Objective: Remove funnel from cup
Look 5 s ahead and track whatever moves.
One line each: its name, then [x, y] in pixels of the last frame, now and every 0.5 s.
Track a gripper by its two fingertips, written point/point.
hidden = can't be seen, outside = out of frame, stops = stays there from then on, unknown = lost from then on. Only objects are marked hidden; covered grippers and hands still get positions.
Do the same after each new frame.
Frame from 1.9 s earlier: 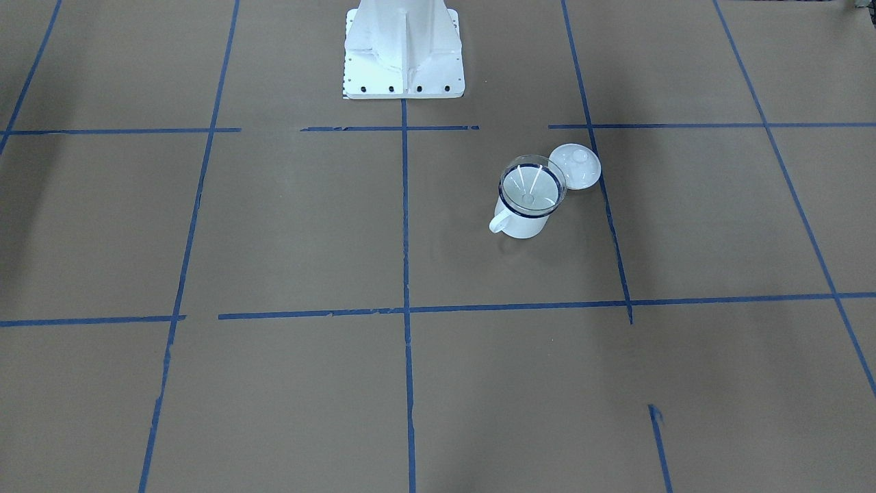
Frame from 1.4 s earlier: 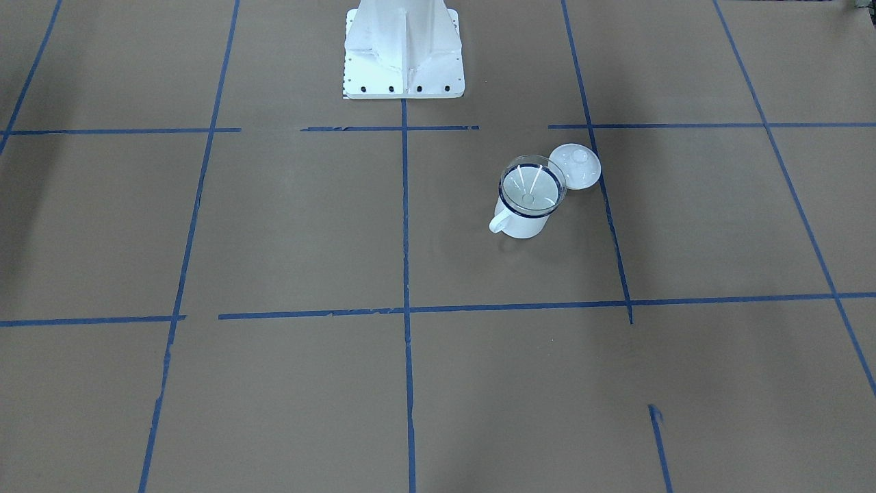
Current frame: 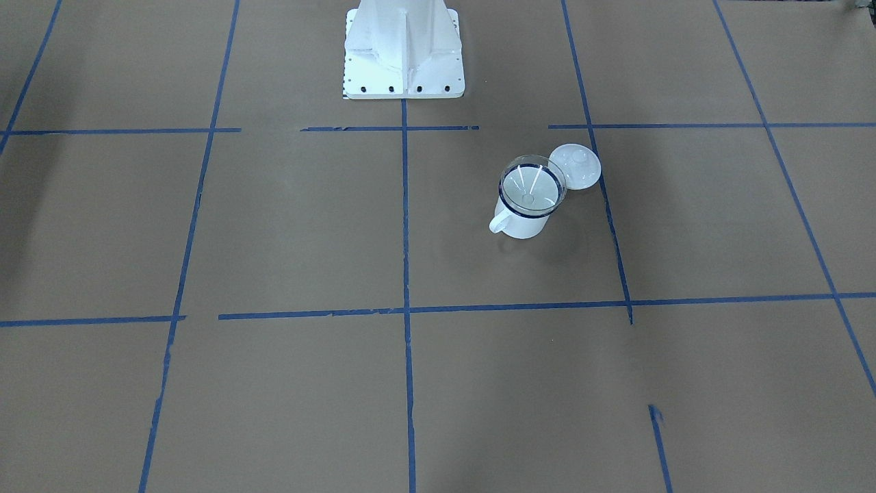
clear plastic funnel: [531, 189] [531, 189] [531, 189] [531, 189] [531, 188] [536, 180] [540, 171] [549, 180] [568, 226] [586, 274] [605, 347]
robot's left gripper: outside [793, 233]/[742, 235] [621, 219]/[570, 226] [541, 199]/[492, 207] [524, 191]/[478, 198] [506, 193]/[492, 195] [503, 186]/[501, 186] [521, 155]/[519, 155] [553, 216]/[551, 216] [600, 354]/[599, 355] [623, 405]/[623, 407]

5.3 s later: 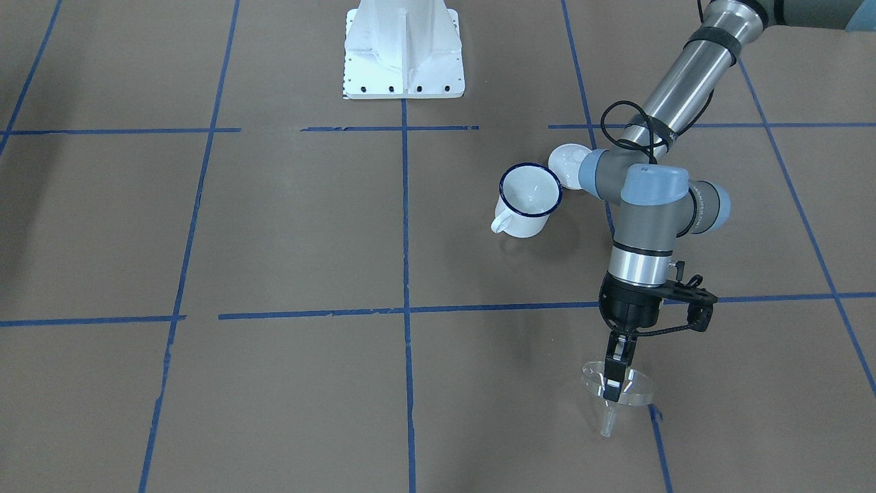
robot's left gripper: [612, 400]/[612, 401] [613, 393]/[608, 403] [629, 351]/[601, 367] [663, 236]/[616, 242] [672, 127]/[628, 127] [625, 141]/[582, 144] [607, 164]/[565, 168] [601, 162]/[558, 165] stops

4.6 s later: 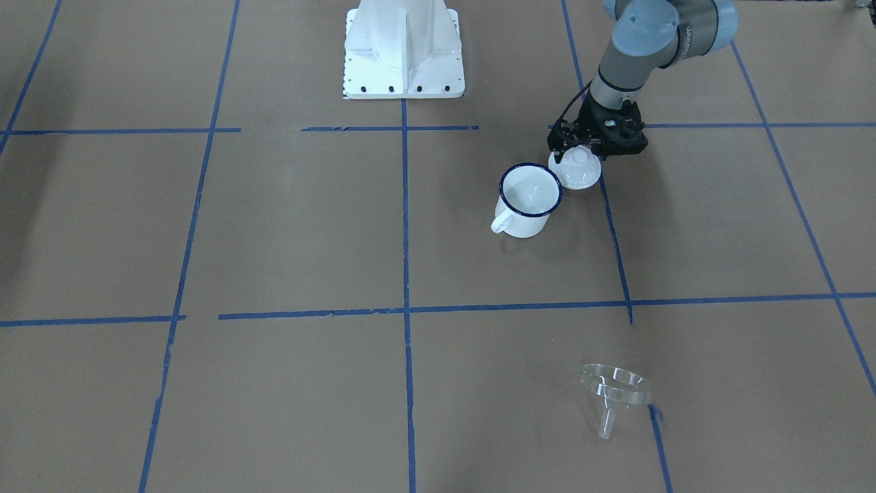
white round lid: [575, 166] [574, 166] [572, 166] [576, 160] [579, 153] [558, 157] [540, 165] [534, 184] stops
robot's left gripper: [598, 160]/[557, 162] [596, 161]/[559, 163] [584, 163]/[568, 164] [585, 160]/[569, 161] [612, 138]/[595, 138] [601, 128]/[583, 129] [554, 158]/[535, 161] [548, 176]/[529, 179] [547, 182]/[528, 185] stops

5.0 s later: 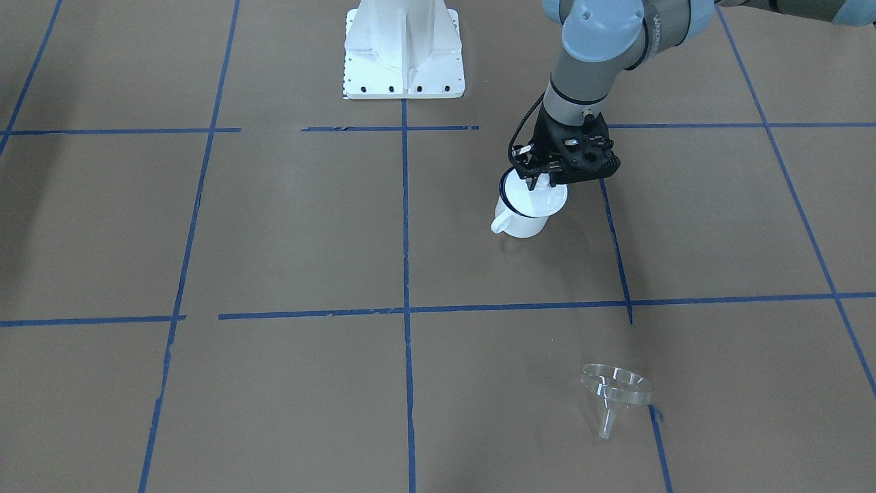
robot's left gripper: [549, 185]/[530, 188] [547, 184]/[529, 187] [546, 184]/[527, 187] [545, 181]/[526, 184] [546, 182]/[527, 185] [546, 183]/[527, 186] [558, 178]/[517, 183] [614, 180]/[560, 178] [829, 196]/[769, 188] outside outside

